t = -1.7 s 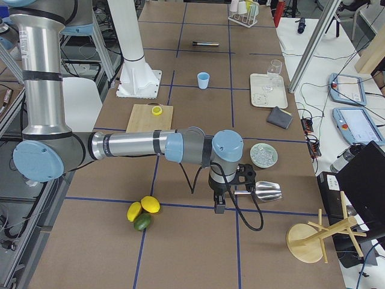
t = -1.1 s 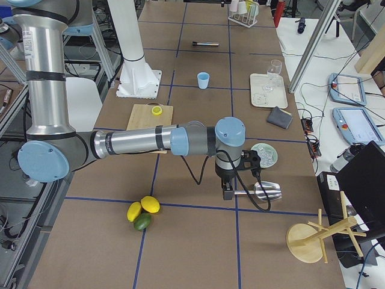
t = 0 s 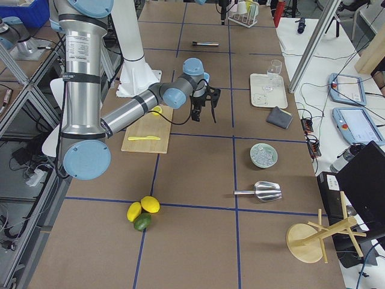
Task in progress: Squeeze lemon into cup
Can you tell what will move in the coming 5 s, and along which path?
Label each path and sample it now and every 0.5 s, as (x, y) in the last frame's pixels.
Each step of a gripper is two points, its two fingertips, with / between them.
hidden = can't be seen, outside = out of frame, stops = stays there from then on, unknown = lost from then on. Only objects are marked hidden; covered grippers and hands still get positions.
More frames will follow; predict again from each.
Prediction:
robot's right gripper: (203, 107)/(197, 121) (184, 96)/(179, 109) (171, 97)/(167, 108) (165, 98)/(161, 109) (164, 101)/(160, 111) (162, 105)/(159, 115) (161, 105)/(157, 115) (161, 106)/(158, 115) (161, 107)/(158, 114) (161, 107)/(159, 114) (161, 104)/(159, 111)

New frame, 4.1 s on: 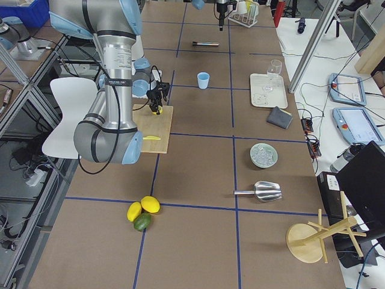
yellow lemon slice: (158, 109) (158, 107) (159, 106) (160, 104) (167, 99) (177, 93) (191, 85) (205, 77) (208, 73) (209, 72) (207, 74)
robot's right gripper: (161, 107)/(158, 114) (161, 106)/(159, 113) (161, 104)/(159, 111) (161, 101)/(159, 108) (166, 98)/(164, 105) (179, 91)/(176, 98) (197, 83)/(194, 90) (207, 75)/(205, 82) (211, 69)/(209, 76) (210, 70)/(207, 76) (208, 71)/(205, 77)

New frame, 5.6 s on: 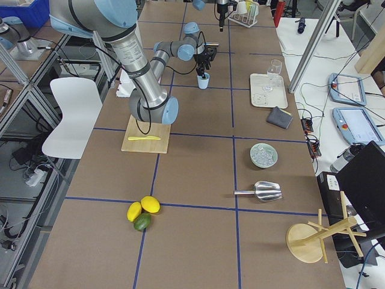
metal muddler with black tip: (206, 44) (206, 44) (206, 44) (206, 44) (206, 44) (206, 44) (206, 44) (206, 44) (206, 44) (209, 42) (216, 37)
robot's left gripper: (222, 26)/(220, 31) (222, 26)/(220, 31) (219, 32)/(217, 38) (214, 38)/(214, 44) (212, 38)/(212, 44) (212, 39)/(212, 45) (212, 39)/(212, 46) (211, 40)/(211, 47) (210, 43)/(210, 47) (210, 44)/(210, 46) (215, 38)/(215, 40)
robot's right gripper: (207, 71)/(204, 78) (207, 69)/(203, 79) (209, 69)/(205, 79) (216, 74)/(214, 84) (225, 79)/(224, 90) (230, 82)/(229, 94) (231, 82)/(230, 94) (231, 82)/(230, 94) (231, 82)/(231, 94) (231, 82)/(231, 94) (232, 86)/(232, 98)

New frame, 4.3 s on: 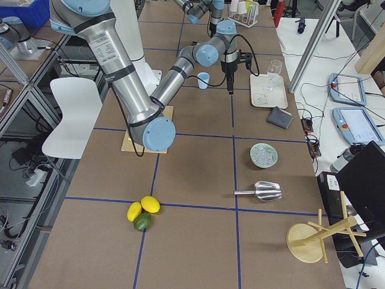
metal muddler with black tip: (206, 44) (213, 39) (220, 34) (227, 30) (234, 30) (236, 31) (232, 32) (229, 33) (223, 37) (214, 47) (205, 56)
robot's left gripper: (210, 44)/(210, 46) (211, 42)/(211, 44) (222, 34)/(222, 36) (232, 26)/(232, 29) (240, 25)/(240, 27) (244, 23)/(243, 25) (244, 19)/(242, 20) (236, 23)/(234, 24) (222, 32)/(221, 33) (210, 44)/(208, 45) (208, 51)/(207, 53)
robot's right gripper: (231, 82)/(231, 94) (232, 82)/(231, 94) (232, 96)/(232, 109) (231, 111)/(233, 125) (228, 127)/(230, 143) (219, 148)/(221, 166) (214, 171)/(216, 193) (215, 184)/(217, 207) (215, 194)/(217, 217) stops

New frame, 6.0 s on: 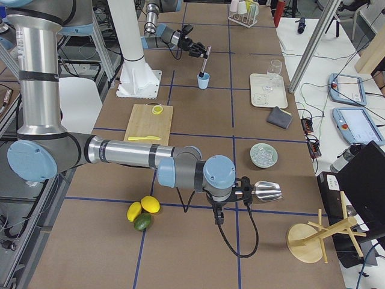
metal muddler with black tip: (205, 61) (206, 64) (207, 66) (207, 67) (206, 68) (207, 57) (211, 47) (216, 39) (217, 36) (214, 35) (212, 33)
robot's left gripper: (209, 55)/(208, 58) (210, 58)/(208, 60) (210, 60)/(209, 62) (210, 62)/(209, 64) (210, 60)/(208, 63) (210, 50)/(209, 52) (213, 39)/(211, 40) (220, 33)/(217, 34) (223, 29)/(220, 30) (218, 31)/(216, 33) (216, 33)/(214, 35)

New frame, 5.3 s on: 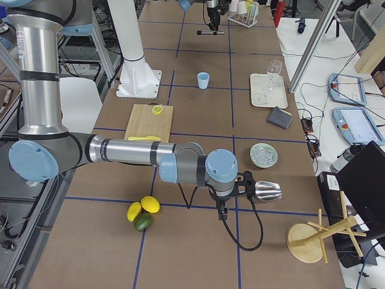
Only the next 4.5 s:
robot's left gripper: (216, 33)/(215, 35) (214, 36)/(213, 38) (214, 36)/(214, 39) (214, 36)/(214, 39) (214, 36)/(214, 40) (215, 32)/(215, 41) (222, 25)/(221, 33) (228, 13)/(226, 20) outside/(223, 2) outside

